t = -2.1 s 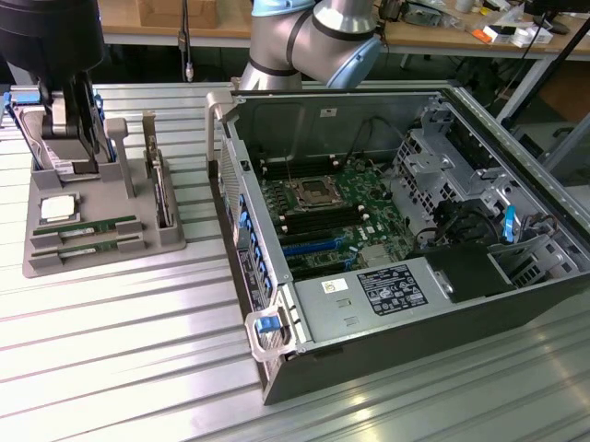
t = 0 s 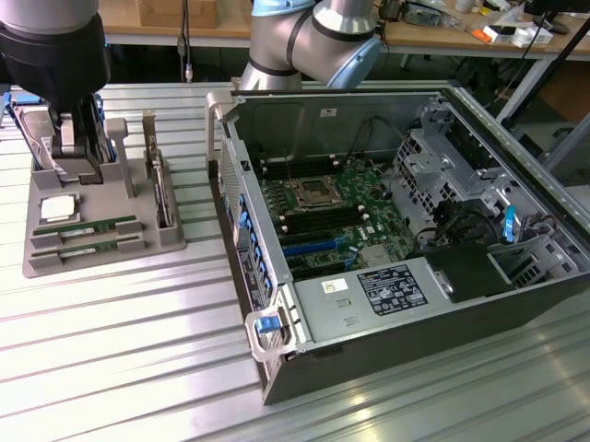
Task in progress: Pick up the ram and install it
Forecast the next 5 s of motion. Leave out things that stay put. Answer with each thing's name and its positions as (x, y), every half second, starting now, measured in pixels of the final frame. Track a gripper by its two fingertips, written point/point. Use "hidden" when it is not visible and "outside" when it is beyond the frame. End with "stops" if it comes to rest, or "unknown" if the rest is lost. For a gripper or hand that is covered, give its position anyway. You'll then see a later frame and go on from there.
gripper: (93, 163)/(93, 180) (94, 164)/(94, 182) (95, 167)/(95, 184) (95, 168)/(95, 186) (96, 170)/(96, 188) (97, 172)/(97, 189) (97, 173)/(98, 191) (98, 175)/(98, 192) stops

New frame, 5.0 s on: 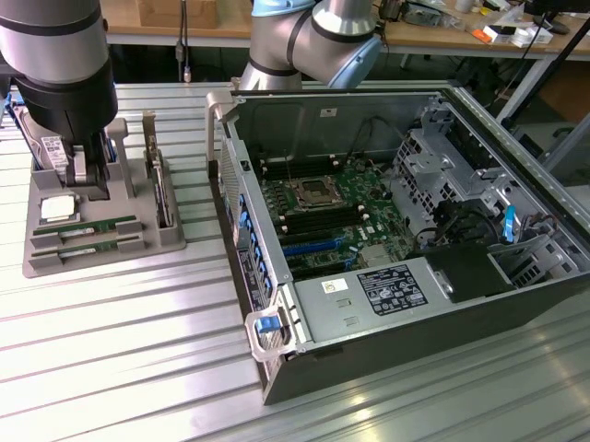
gripper: (100, 179)/(100, 196) (100, 180)/(101, 198) (101, 181)/(101, 199) (101, 183)/(102, 200) (102, 184)/(102, 202) (101, 186)/(101, 203) (101, 191)/(101, 208) (102, 199)/(102, 216) (102, 201)/(102, 217) (101, 202)/(100, 219) (99, 207)/(99, 224)

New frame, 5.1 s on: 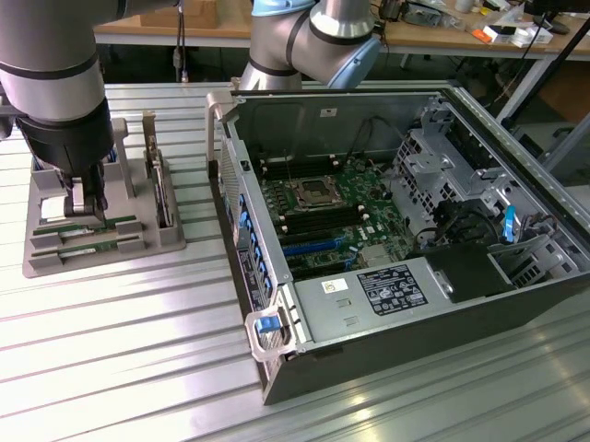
gripper: (99, 208)/(99, 224) (98, 212)/(98, 229) (98, 214)/(99, 231) (97, 217)/(98, 233) (95, 220)/(96, 236) (94, 223)/(95, 239) (96, 227)/(98, 242) (95, 231)/(97, 246) (93, 235)/(95, 250) (93, 235)/(95, 250) (94, 242)/(94, 243)

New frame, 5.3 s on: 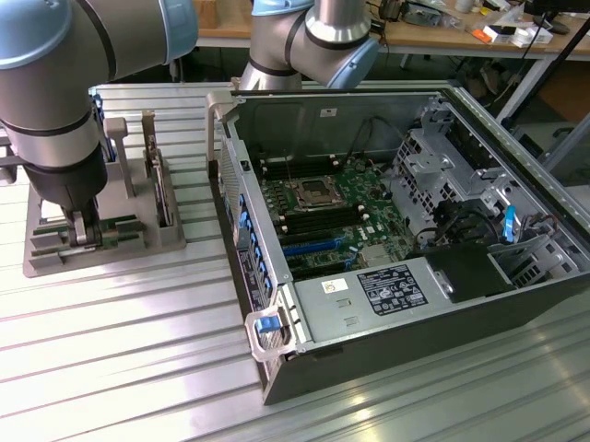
green RAM stick: (86, 247) (85, 244) (84, 241) (82, 235) (80, 231) (78, 228) (74, 222) (70, 215) (66, 206) (63, 199) (60, 192)
gripper: (94, 241)/(94, 242) (92, 238)/(92, 239) (91, 235)/(91, 237) (89, 230)/(89, 231) (86, 224)/(87, 226) (85, 221)/(85, 222) (82, 215)/(83, 216) (76, 200)/(76, 201) (75, 196)/(75, 197) (73, 192)/(73, 194) (71, 188)/(71, 189)

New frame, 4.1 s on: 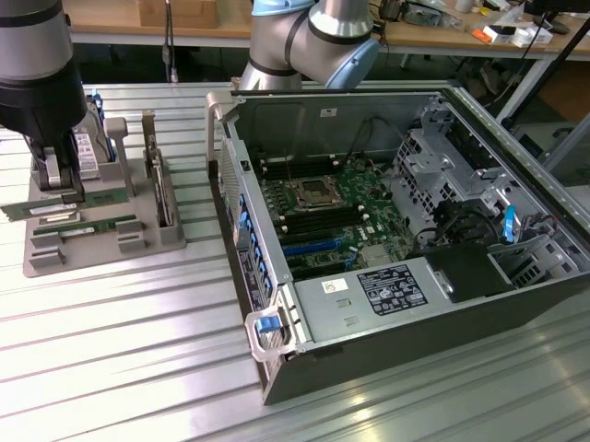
green RAM stick: (65, 204) (62, 198) (59, 191) (57, 184) (54, 178) (51, 173) (48, 166) (45, 157) (41, 148) (38, 139) (34, 130)
gripper: (74, 195)/(74, 197) (73, 192)/(73, 193) (70, 186)/(70, 187) (66, 176)/(66, 177) (63, 169)/(63, 171) (60, 162)/(60, 163) (57, 154)/(57, 156) (54, 148)/(54, 149) (51, 140)/(51, 141) (47, 131)/(47, 132) (42, 120)/(42, 121)

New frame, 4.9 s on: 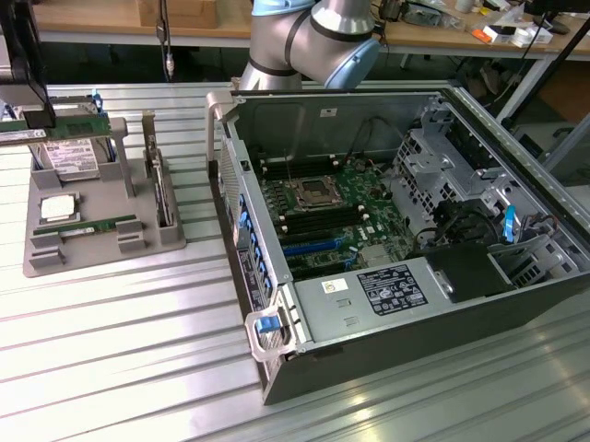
green RAM stick: (35, 132) (32, 124) (29, 116) (33, 114) (38, 114) (51, 114) (66, 113) (82, 112) (98, 112) (113, 111) (128, 111)
gripper: (44, 123)/(44, 124) (39, 111)/(39, 113) (36, 105)/(36, 107) (36, 105)/(36, 107) (47, 105)/(47, 106) (61, 104)/(61, 106) (78, 104)/(79, 105) (95, 103)/(95, 104) (110, 102)/(111, 104) (124, 102)/(124, 103) (137, 102)/(138, 103)

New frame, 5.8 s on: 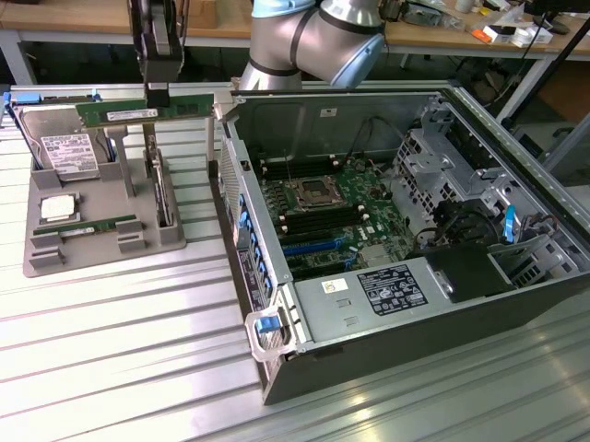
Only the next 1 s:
green RAM stick: (147, 110) (160, 110) (168, 110)
gripper: (157, 101)/(158, 102) (170, 101)/(171, 102) (181, 100)/(181, 101)

